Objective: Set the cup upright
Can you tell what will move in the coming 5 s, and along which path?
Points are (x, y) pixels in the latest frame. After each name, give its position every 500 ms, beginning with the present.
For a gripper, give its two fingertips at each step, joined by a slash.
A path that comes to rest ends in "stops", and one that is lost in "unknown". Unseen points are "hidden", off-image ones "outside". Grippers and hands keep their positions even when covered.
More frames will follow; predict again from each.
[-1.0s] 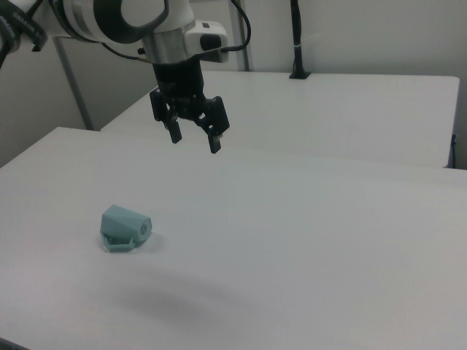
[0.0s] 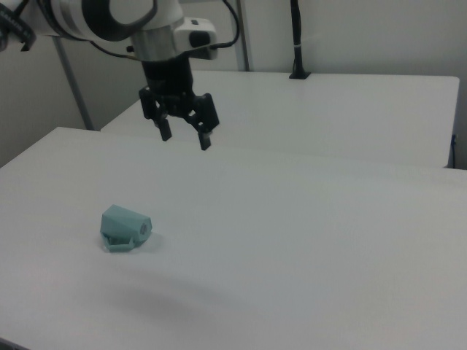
teal hexagonal mug: (125, 227) (125, 227) (125, 227) (125, 227) (125, 227) (125, 227) (125, 228) (125, 228) (126, 227) (128, 225) (138, 209)
gripper: (204, 144)/(168, 137) (144, 130)/(120, 135) (99, 146)/(86, 160) (92, 172)/(85, 189) (100, 189)/(96, 206) (109, 198)/(105, 215) (120, 204)/(116, 222) (125, 214)/(122, 226) (127, 212)/(127, 215) (129, 212)/(129, 214) (142, 185)/(142, 186)

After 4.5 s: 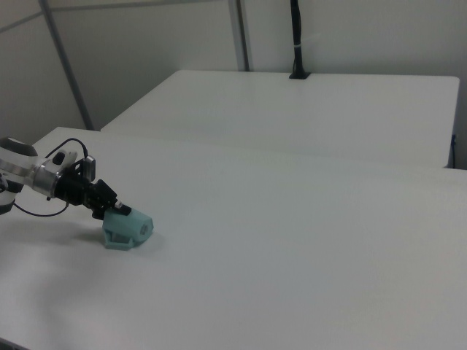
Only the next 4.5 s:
teal hexagonal mug: (127, 226) (137, 211) (146, 195) (159, 188) (182, 211) (186, 220) (186, 226) stops
gripper: (128, 212)/(128, 215) (141, 188)/(141, 190) (158, 179)/(156, 179) (180, 189)/(178, 188) (204, 217)/(201, 215) (204, 229)/(202, 227) (201, 232)/(199, 230) (203, 233)/(197, 229) (209, 213)/(187, 199) (202, 155)/(171, 146)

